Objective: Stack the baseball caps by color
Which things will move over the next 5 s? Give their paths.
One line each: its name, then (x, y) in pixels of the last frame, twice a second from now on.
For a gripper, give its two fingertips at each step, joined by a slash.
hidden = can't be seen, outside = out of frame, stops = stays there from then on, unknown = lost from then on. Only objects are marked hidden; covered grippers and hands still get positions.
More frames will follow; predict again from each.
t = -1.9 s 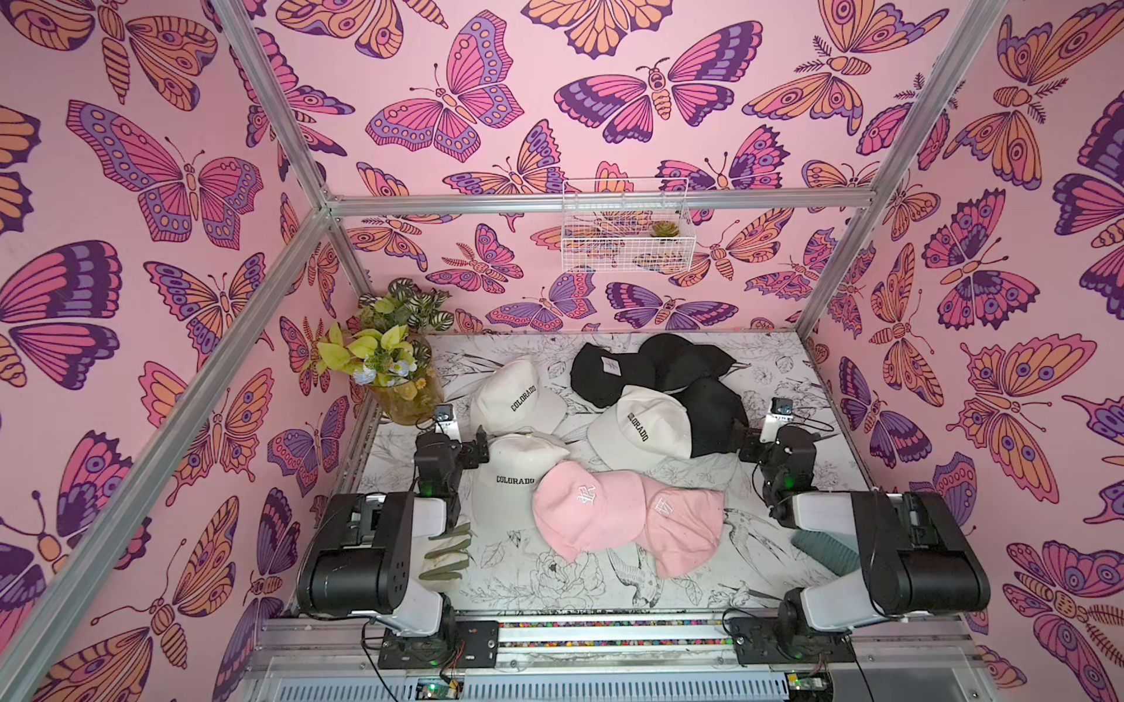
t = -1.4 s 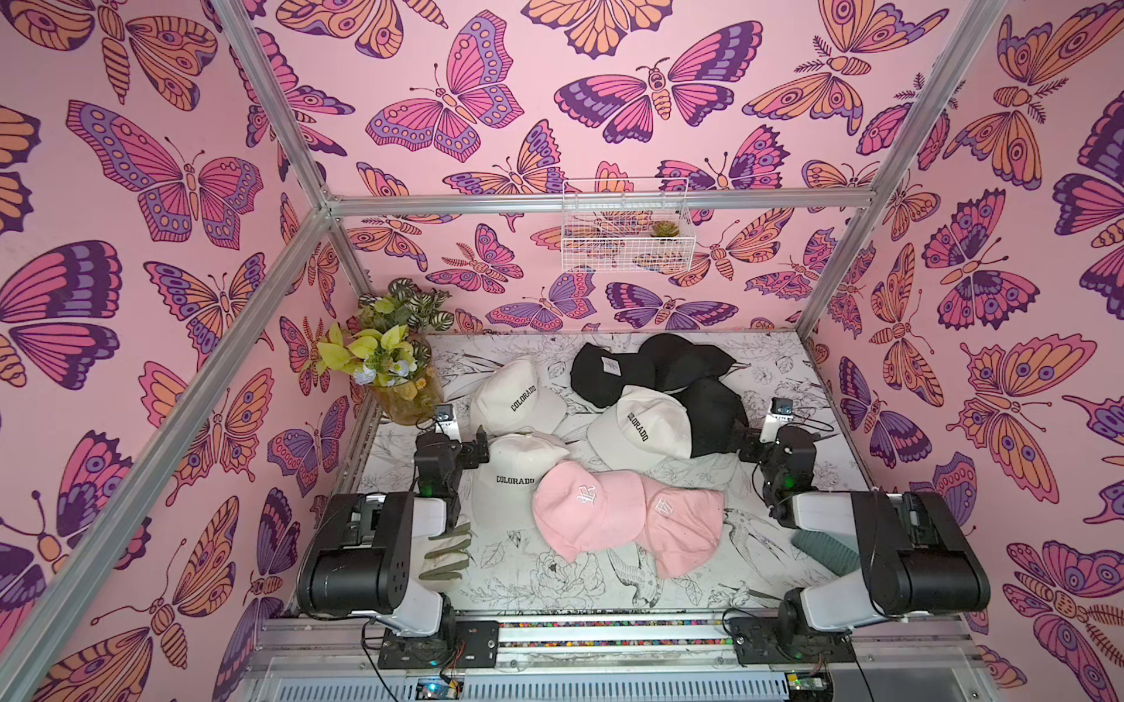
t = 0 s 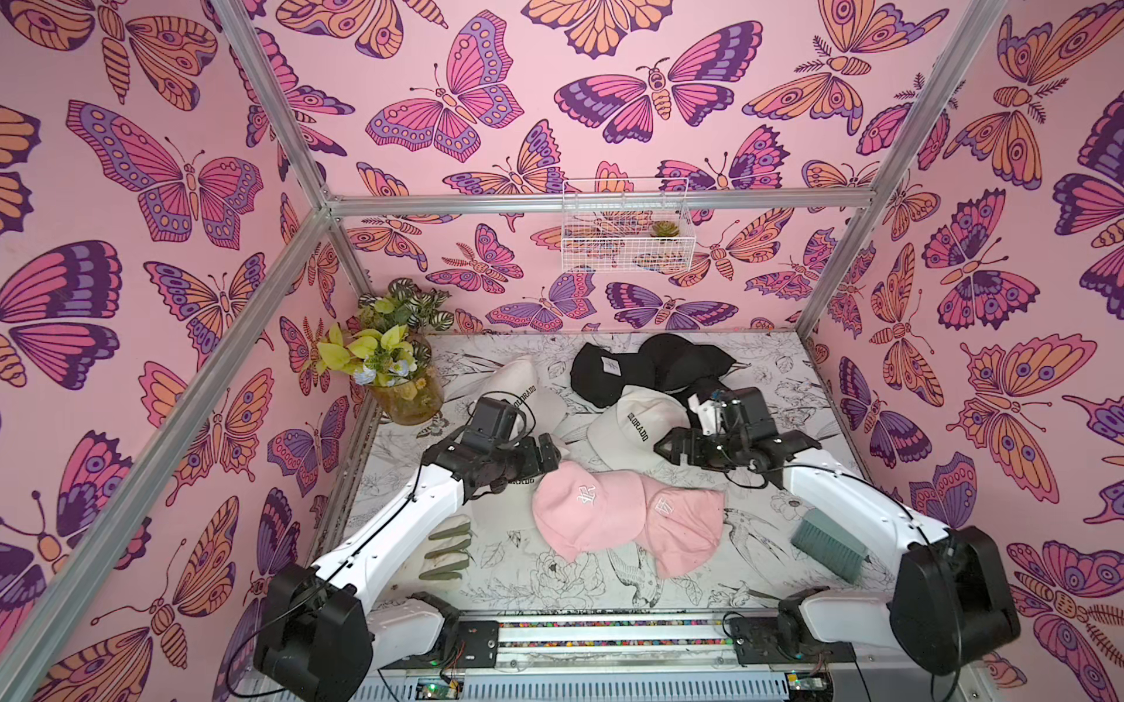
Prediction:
pink baseball cap: (588, 509) (588, 512) (578, 511) (565, 502) (560, 498) (560, 498) (556, 495) (549, 490) stops
pink baseball cap: (673, 523) (673, 523) (673, 523) (673, 523) (673, 523) (673, 523) (666, 508) (656, 484) (652, 474) (652, 474) (654, 460)
white Colorado cap: (515, 479) (501, 474) (486, 467) (475, 462) stops
white Colorado cap: (639, 428) (639, 428) (653, 419) (663, 414) (673, 412) stops
black baseball cap: (708, 416) (708, 412) (724, 398) (734, 392) stops
robot's left gripper: (518, 470)/(559, 455) (557, 494)/(597, 482) (531, 493)/(572, 481) (518, 478)/(558, 468) (523, 477)/(562, 468) (557, 454)/(600, 457) (631, 497)/(670, 510) (602, 513)/(642, 522) (583, 505)/(625, 509) (602, 486)/(642, 488) (600, 491)/(640, 492)
robot's right gripper: (656, 447)/(689, 454) (594, 453)/(627, 454) (619, 429)/(656, 434) (631, 432)/(665, 436) (627, 470)/(660, 469) (679, 508)/(720, 511) (686, 543)/(713, 554) (680, 495)/(700, 503) (694, 464)/(723, 485) (679, 466)/(694, 498) (672, 461)/(674, 472)

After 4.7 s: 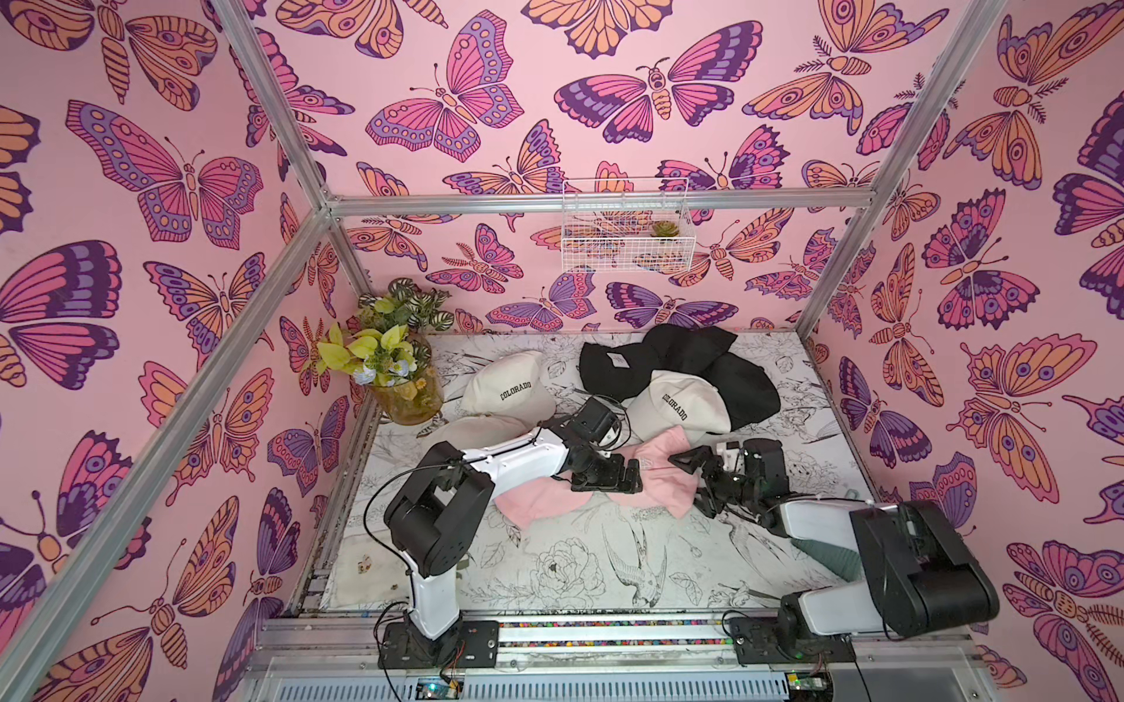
pink baseball cap: (652, 474) (655, 453) (676, 418) (669, 469) (671, 493) (667, 486) (672, 489) (665, 483) (660, 478) stops
robot's left gripper: (602, 488)/(642, 489) (601, 488)/(641, 490) (597, 419)/(631, 439) (597, 401)/(615, 443) (623, 424)/(627, 470) (639, 448)/(636, 488) (643, 445)/(643, 475) (633, 461)/(633, 462) (632, 471)/(633, 472) (632, 453)/(633, 454) (624, 446)/(625, 447)
robot's right gripper: (671, 459)/(683, 491) (675, 448)/(675, 453) (672, 397)/(672, 397) (664, 440)/(664, 439) (671, 479)/(671, 477) (671, 479)/(671, 477) (669, 479)/(669, 477) (679, 470)/(679, 468) (685, 474)/(685, 473) (677, 454)/(678, 453) (670, 443)/(671, 443)

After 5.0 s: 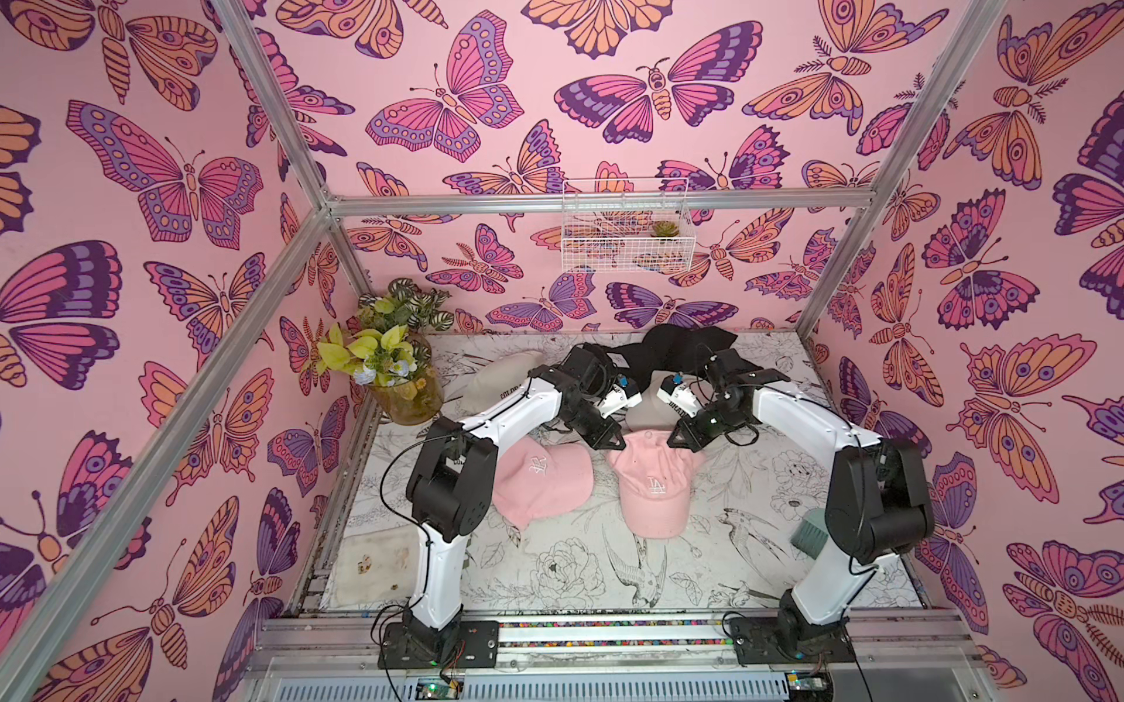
pink baseball cap: (653, 483) (641, 484) (639, 473) stops
robot's left gripper: (624, 447)/(625, 448) (611, 448)/(612, 449) (610, 439)/(611, 439) (590, 423)/(614, 428) (621, 418)/(650, 420) (615, 432)/(645, 433) (582, 409)/(621, 410) (511, 460)/(553, 449) (478, 496)/(510, 465) (493, 492)/(507, 463) (506, 471)/(507, 470)
robot's right gripper: (669, 444)/(671, 443) (660, 449)/(663, 449) (659, 437)/(665, 437) (661, 422)/(697, 423) (650, 442)/(678, 445) (646, 445)/(673, 448) (643, 429)/(673, 428) (621, 422)/(654, 421) (626, 413)/(658, 415) stops

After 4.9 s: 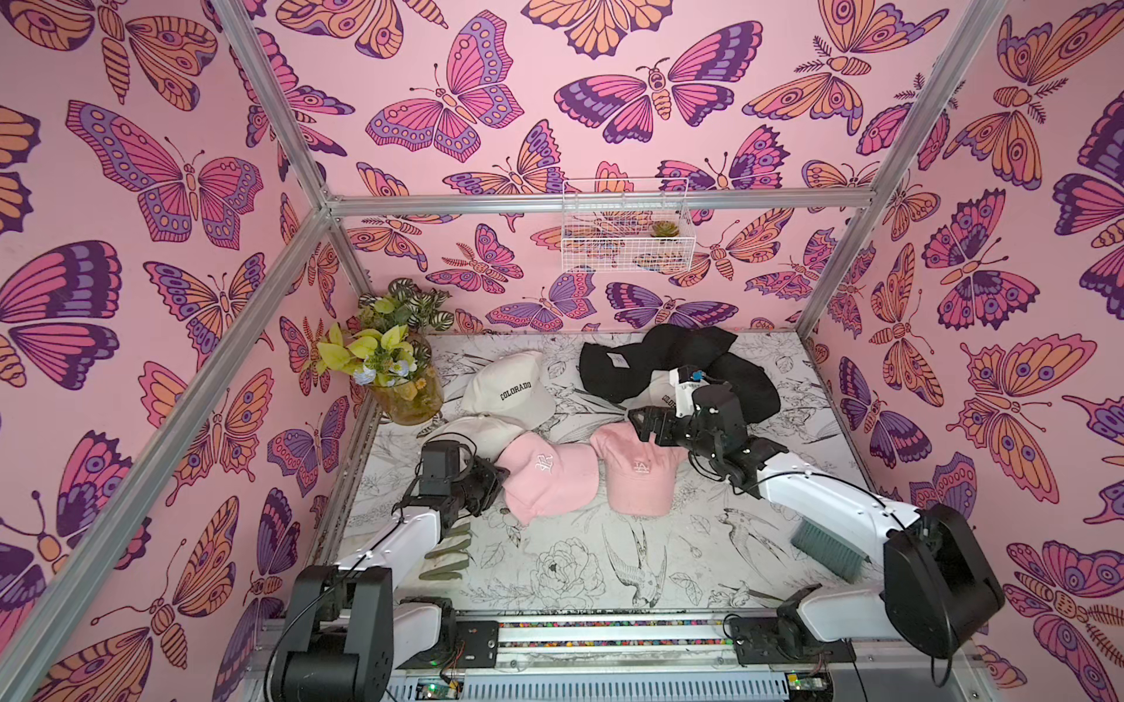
pink baseball cap: (546, 477) (525, 448) (573, 455) (612, 464) (627, 481) (632, 483) (639, 475) (641, 453) (644, 446) (648, 450) (652, 454)
robot's left gripper: (504, 478)/(507, 471) (514, 414)/(516, 413) (570, 412)/(571, 413) (615, 448)/(616, 450) (626, 459)/(626, 460) (626, 456)/(627, 458) (597, 425)/(613, 447) (580, 451)/(601, 447) (593, 458)/(604, 450) (605, 455)/(606, 453) (607, 467)/(608, 467)
robot's right gripper: (631, 412)/(664, 414) (644, 399)/(680, 392) (650, 412)/(683, 386) (638, 449)/(656, 411) (632, 475)/(636, 444) (635, 462)/(635, 461) (645, 446)/(646, 444) (661, 416)/(662, 414) (654, 425)/(654, 424) (654, 421)/(654, 419) (658, 406)/(659, 406)

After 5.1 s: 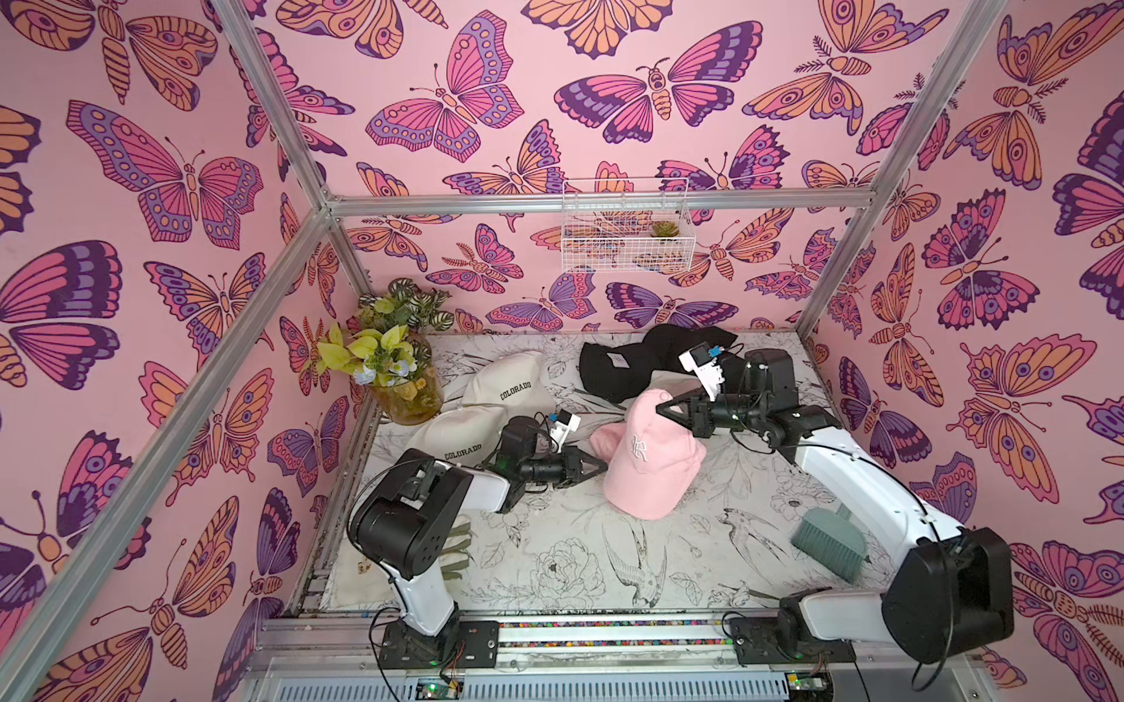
robot's left gripper: (606, 469)/(608, 468) (599, 478)/(613, 469) (599, 478)/(615, 468) (595, 479)/(615, 470) (592, 482)/(614, 472) (590, 482)/(613, 471) (569, 466)/(602, 455) (532, 442)/(567, 423) (538, 447)/(569, 424) (533, 451)/(555, 424) (531, 427)/(540, 405)
robot's right gripper: (657, 408)/(658, 407) (650, 424)/(650, 423) (651, 430)/(651, 429) (645, 429)/(645, 429) (645, 424)/(646, 423) (643, 409)/(662, 404) (673, 426)/(707, 431) (666, 458)/(700, 461) (649, 474)/(683, 474) (638, 473)/(671, 474) (637, 472)/(671, 474)

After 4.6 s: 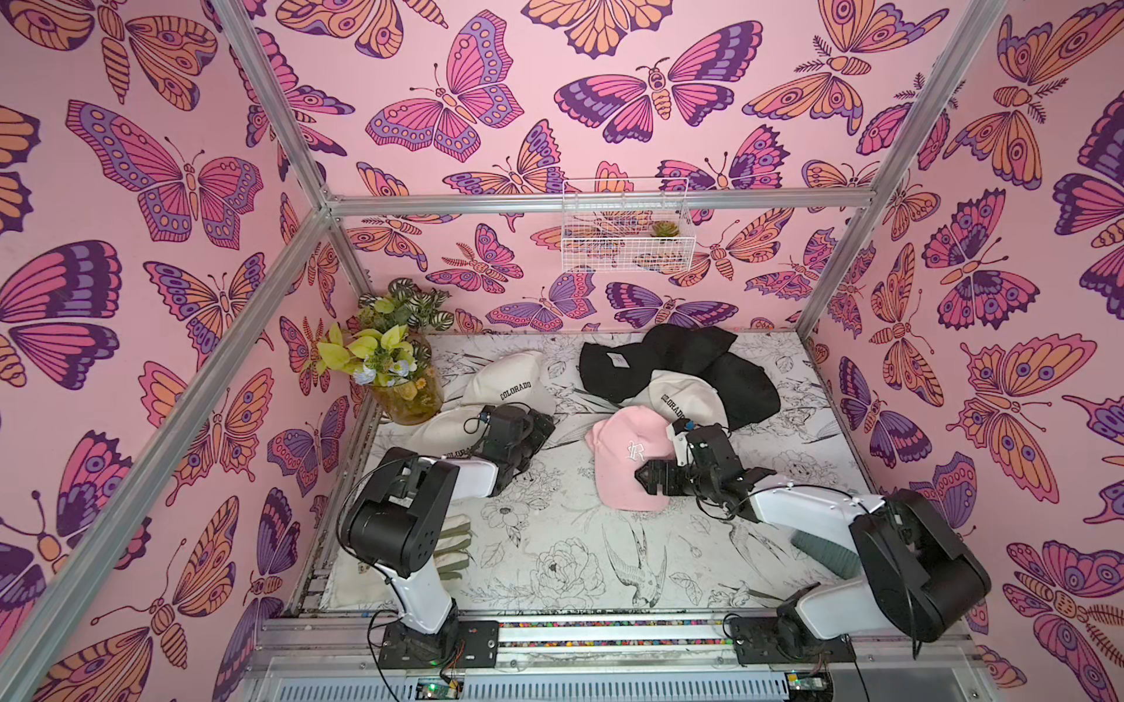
pink baseball cap: (632, 458) (631, 456) (629, 453) (627, 450) (627, 449) (627, 449) (627, 449) (612, 442) (571, 433) (535, 408) (517, 383)
pink baseball cap: (629, 462) (627, 460) (626, 458) (624, 455) (623, 455) (623, 455) (623, 455) (610, 447) (569, 437) (533, 411) hidden
white Colorado cap: (509, 388) (505, 382) (501, 377) (498, 376) (496, 374) (494, 373) (492, 369) (502, 357) (498, 331) (486, 318) (485, 316)
white Colorado cap: (676, 405) (676, 405) (676, 405) (676, 405) (676, 405) (676, 405) (676, 405) (669, 403) (654, 406) stops
robot's left gripper: (531, 445)/(550, 418) (532, 423)/(539, 406) (534, 412)/(535, 411) (555, 390)/(568, 383) (525, 396)/(545, 414) (518, 400)/(528, 422) (512, 383)/(518, 403) (514, 379)/(515, 381) (501, 344)/(502, 345) (487, 346)/(489, 347) (488, 343)/(490, 344)
robot's right gripper: (637, 473)/(671, 474) (636, 471)/(670, 473) (633, 468)/(667, 471) (632, 466)/(665, 468) (633, 465)/(667, 467) (633, 464)/(667, 466) (634, 463)/(668, 465) (624, 457)/(657, 456) (575, 451)/(607, 447) (535, 420)/(570, 424) (510, 380)/(545, 385)

